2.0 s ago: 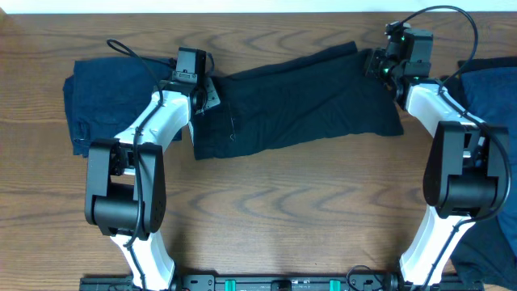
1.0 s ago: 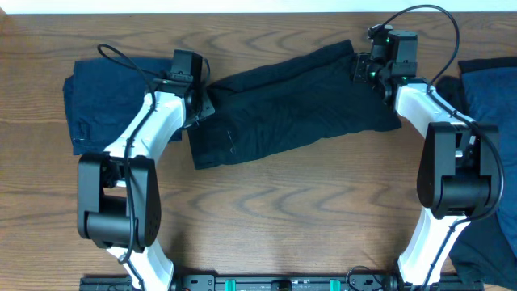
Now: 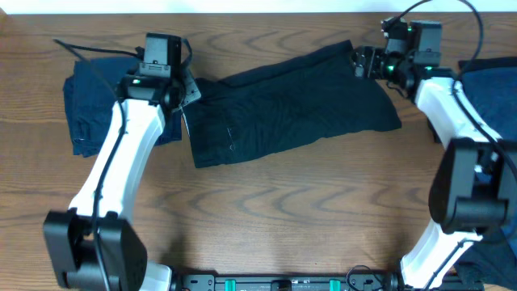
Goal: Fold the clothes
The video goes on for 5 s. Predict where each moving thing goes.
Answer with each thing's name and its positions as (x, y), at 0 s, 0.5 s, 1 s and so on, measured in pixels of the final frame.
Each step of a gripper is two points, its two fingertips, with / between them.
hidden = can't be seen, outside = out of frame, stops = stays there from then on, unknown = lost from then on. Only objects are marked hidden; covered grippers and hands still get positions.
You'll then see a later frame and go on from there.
black shorts: (294, 106) (294, 106) (297, 109) (304, 118) stops
robot's left gripper: (179, 93)/(192, 87) (204, 139)/(205, 138) (217, 143)/(218, 143) (220, 143)/(221, 143) (229, 113)/(230, 113) (235, 99)/(235, 99) (221, 75)/(225, 75) (207, 74)/(208, 74) (209, 96)/(212, 95) (212, 98)/(214, 98) (230, 81)/(232, 81)
robot's right gripper: (349, 58)/(375, 60) (361, 91)/(361, 91) (365, 115)/(365, 115) (382, 138)/(382, 138) stops

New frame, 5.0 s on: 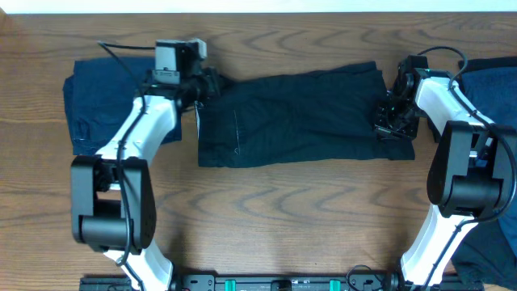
robot's left gripper: (227, 80)/(229, 80) (253, 90)/(255, 90) (255, 74)/(259, 73) (202, 118)/(225, 113) (197, 131)/(222, 128) (201, 133)/(219, 130) (206, 133)/(219, 130) (215, 131)/(216, 131) (215, 130)/(216, 130) (212, 114)/(213, 114) (210, 118)/(211, 118)
robot's right gripper: (380, 137)/(382, 137) (379, 137)/(382, 137) (378, 136)/(382, 138) (378, 136)/(382, 138) (377, 136)/(382, 138) (377, 136)/(382, 138) (378, 136)/(382, 138) (378, 136)/(382, 138) (379, 136)/(382, 137) (379, 133)/(379, 133) (352, 105)/(352, 105)

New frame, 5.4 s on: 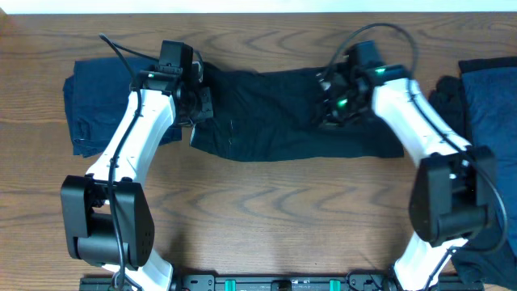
black shorts: (296, 114) (292, 114) (284, 113) stops
robot's left gripper: (209, 110)/(210, 110) (208, 113)/(209, 113) (205, 101)/(206, 101) (205, 103)/(206, 103) (218, 106)/(218, 106) (224, 86)/(225, 86) (233, 87)/(234, 87) (231, 92)/(232, 92) (230, 93)/(231, 93) (227, 92)/(228, 92) (227, 90)/(228, 90)
robot's right gripper: (308, 124)/(308, 124) (284, 157)/(284, 157) (281, 144)/(281, 144) (280, 121)/(280, 121) (265, 137)/(265, 137) (272, 101)/(272, 101) (253, 97)/(253, 97) (254, 88)/(254, 88) (254, 92)/(254, 92) (291, 97)/(291, 97) (283, 133)/(283, 133)

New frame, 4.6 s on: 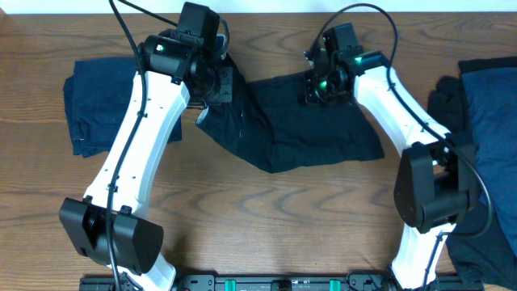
black shorts: (284, 116) (283, 116) (279, 122) (278, 126) (278, 127) (284, 128) (291, 128) (298, 127) (301, 129) stops
robot's left gripper: (227, 91)/(228, 91) (227, 90)/(228, 91) (228, 95)/(229, 95) (226, 92)/(227, 93) (227, 93)/(228, 93) (245, 99)/(246, 99) (269, 95)/(270, 95) (299, 94)/(300, 94) (311, 103)/(313, 103) (320, 101)/(334, 103) (273, 97)/(288, 97)
robot's right gripper: (299, 101)/(299, 101) (277, 140)/(277, 140) (256, 161)/(256, 161) (252, 155)/(252, 155) (322, 144)/(322, 144) (342, 143)/(342, 143) (340, 141)/(340, 141) (338, 140)/(338, 140) (339, 140)/(339, 140) (340, 141)/(340, 141) (362, 114)/(362, 114)

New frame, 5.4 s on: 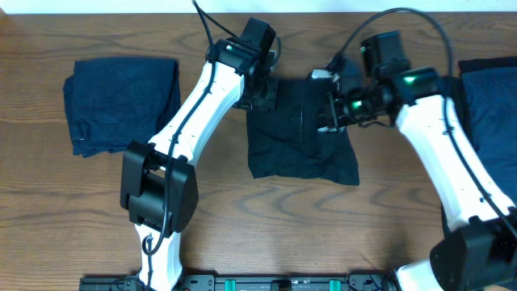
black shorts: (301, 130) (301, 130) (303, 131) (306, 136) (306, 136) (308, 136) stops
robot's left gripper: (268, 102)/(275, 103) (272, 114)/(277, 114) (273, 125)/(278, 126) (279, 109)/(280, 110) (299, 136)/(300, 137) (306, 160)/(307, 161) (312, 152)/(313, 152) (296, 106)/(300, 107) (282, 89)/(286, 90) (283, 101)/(287, 102) (277, 93)/(282, 94)
robot's right gripper: (315, 116)/(315, 116) (335, 160)/(335, 160) (335, 164)/(335, 164) (333, 138)/(333, 138) (332, 90)/(332, 90) (345, 98)/(345, 98) (346, 93)/(347, 93) (362, 124)/(362, 124) (351, 170)/(351, 170) (352, 185)/(352, 185) (346, 184)/(358, 188)

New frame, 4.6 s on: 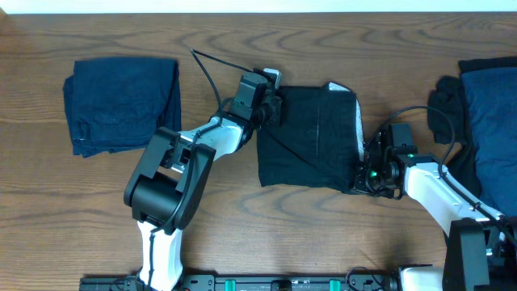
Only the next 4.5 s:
black shorts: (311, 137) (311, 138) (307, 140) (303, 141) (296, 139) (292, 133) (292, 133) (292, 133) (283, 127) (273, 114)
robot's left gripper: (283, 100)/(287, 101) (274, 103)/(279, 104) (295, 146)/(300, 147) (289, 172)/(294, 173) (250, 134)/(258, 135) (247, 106)/(250, 106) (315, 155)/(316, 155) (328, 188)/(330, 189) (297, 196)/(301, 197) (244, 163)/(252, 163)
robot's right gripper: (352, 185)/(352, 185) (347, 175)/(360, 179) (369, 131)/(409, 140) stops

